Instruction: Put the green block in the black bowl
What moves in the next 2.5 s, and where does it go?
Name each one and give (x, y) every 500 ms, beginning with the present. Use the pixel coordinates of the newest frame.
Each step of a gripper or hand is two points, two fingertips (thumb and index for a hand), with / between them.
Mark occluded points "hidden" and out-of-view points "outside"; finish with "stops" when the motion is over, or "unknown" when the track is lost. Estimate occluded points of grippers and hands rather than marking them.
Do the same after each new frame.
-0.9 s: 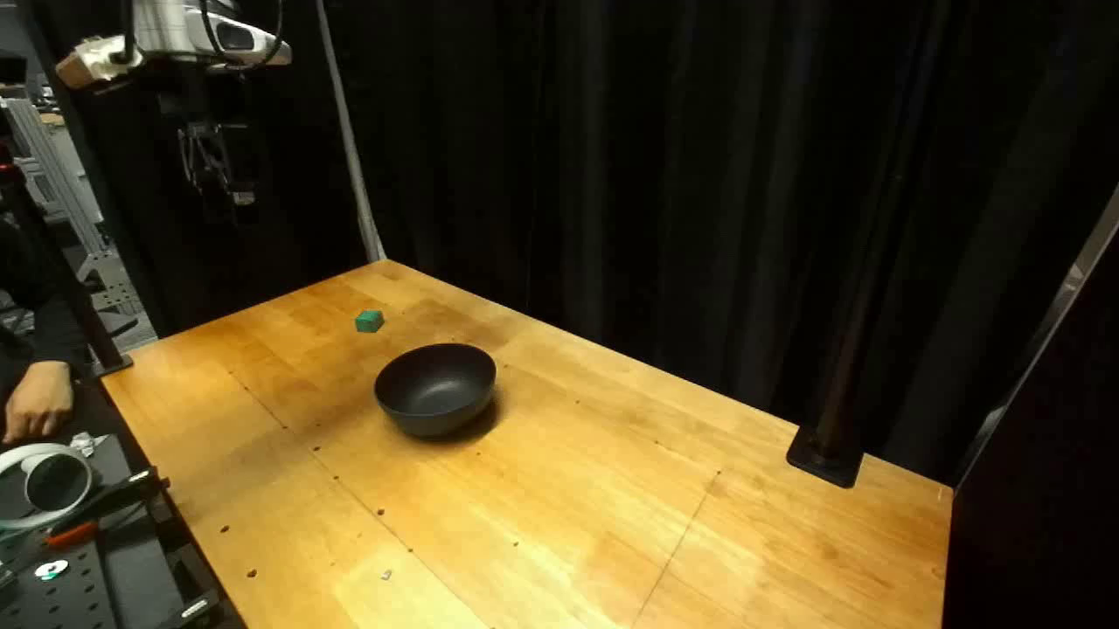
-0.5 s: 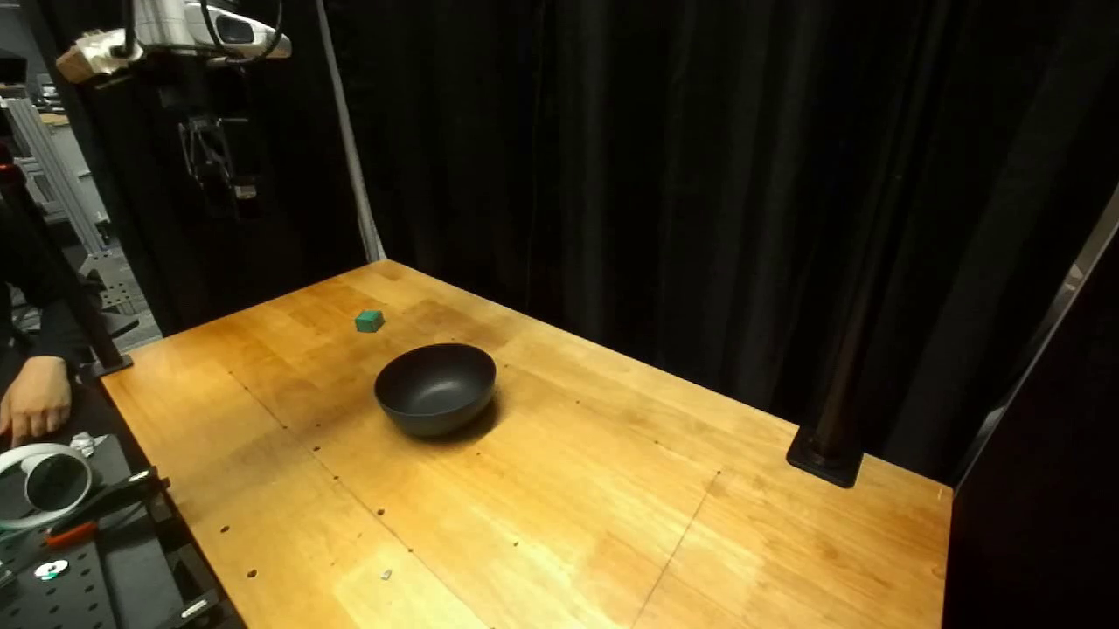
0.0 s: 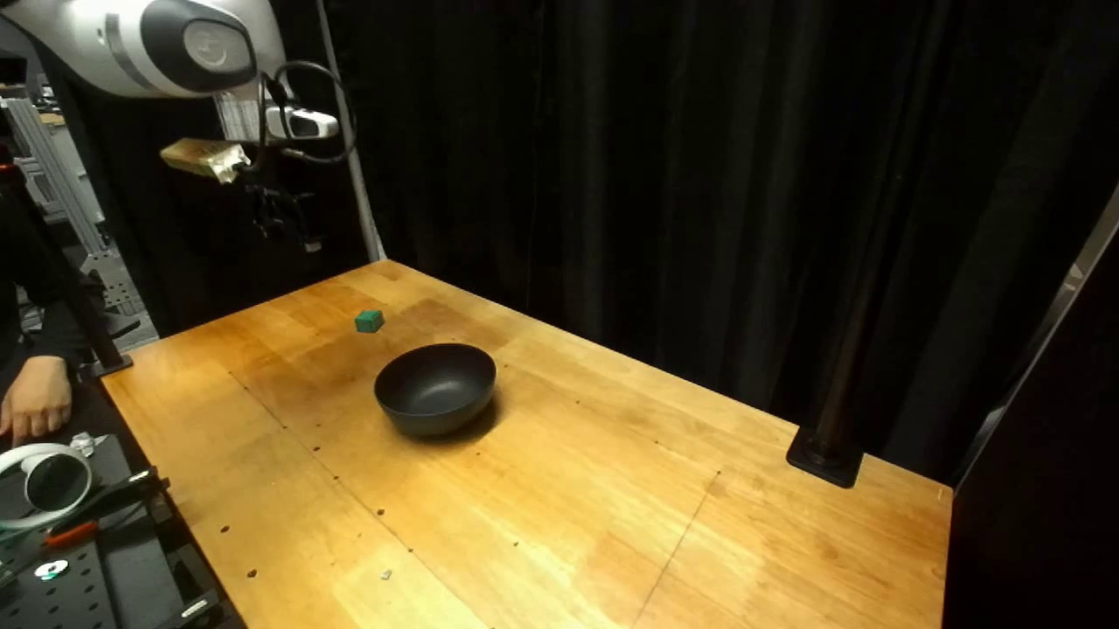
green block: (369, 321) (369, 321) (369, 321) (377, 315) (402, 294) (421, 278)
human hand: (0, 421)/(0, 437) (0, 422)/(1, 437) (0, 423)/(9, 437) (0, 430)/(24, 442) stops
gripper: (316, 265)/(284, 255) (347, 312)/(313, 302) (384, 324)/(351, 319) (387, 327)/(370, 326) (411, 296)/(397, 297) (438, 296)/(427, 297)

